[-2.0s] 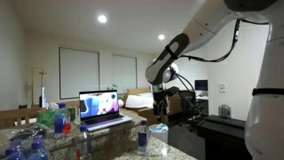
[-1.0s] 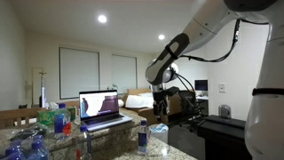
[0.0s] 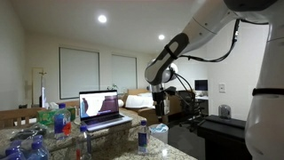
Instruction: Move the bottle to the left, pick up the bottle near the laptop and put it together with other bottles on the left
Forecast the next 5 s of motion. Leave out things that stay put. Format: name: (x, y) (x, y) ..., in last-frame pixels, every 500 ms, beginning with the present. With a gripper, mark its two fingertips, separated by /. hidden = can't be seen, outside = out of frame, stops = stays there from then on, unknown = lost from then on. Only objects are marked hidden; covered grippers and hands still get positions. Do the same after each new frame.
gripper: (163, 116)/(161, 122) (159, 117)/(161, 122) (159, 117)/(163, 122) (157, 116)/(161, 122) (155, 118)/(163, 122) (157, 118)/(164, 122) (146, 119)/(154, 123) (143, 117)/(151, 122) (137, 122)/(143, 127) (136, 127)/(140, 130) (137, 124)/(141, 128)

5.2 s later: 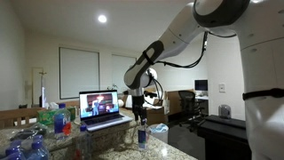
small water bottle with blue cap: (142, 135) (143, 135) (143, 136) (138, 139) (126, 145) (107, 152) (89, 156) (80, 157) stops
gripper: (137, 121)/(143, 125) (143, 122)/(149, 126) (144, 124)/(147, 126) (139, 125)/(142, 126) (126, 129)/(130, 131) (109, 136)/(113, 137) (91, 139)/(96, 141) (79, 146)/(85, 148) (75, 147)/(83, 148) (73, 145)/(88, 147) (81, 130)/(95, 132)

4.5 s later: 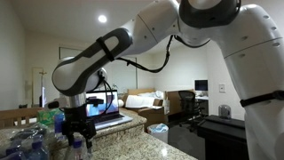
gripper: (73, 144)/(89, 147) (82, 128)/(95, 131) (86, 117)/(96, 121) (76, 112)/(83, 119) (63, 95)/(64, 104) (62, 100)/(55, 109) (63, 96)/(54, 104) (62, 101)/(53, 106) (66, 108)/(58, 112) (63, 110)/(58, 113) (60, 110)/(55, 113)

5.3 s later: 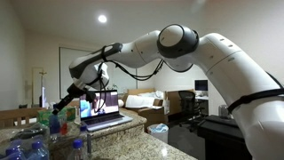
large water bottle with red flower label: (58, 123) (58, 123) (58, 123) (58, 123) (57, 123) (58, 123) (62, 124) (66, 124) (65, 116) (70, 111) (100, 118)
gripper: (59, 110)/(54, 113) (61, 108)/(54, 113) (62, 106)/(54, 112) (57, 108)/(53, 113) (54, 108)/(52, 111) (54, 109)/(51, 111) (57, 110)/(54, 113) (61, 112)/(58, 116) (63, 100)/(60, 103) (62, 93)/(59, 95) (99, 100)/(97, 102)

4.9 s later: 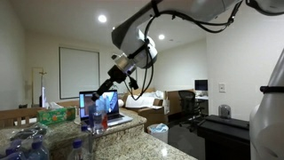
large water bottle with red flower label: (98, 116) (114, 133) (101, 146) (98, 149) (96, 150) (89, 149) (83, 149) (79, 151) stops
gripper: (94, 98)/(92, 100) (110, 116)/(110, 118) (95, 129)/(94, 132) (94, 131)/(94, 133) (94, 133)/(94, 136) (87, 132)/(88, 134) (80, 132)/(81, 135) (74, 129)/(76, 132) (78, 126)/(82, 131) (109, 131)/(114, 135) (135, 131)/(141, 136)

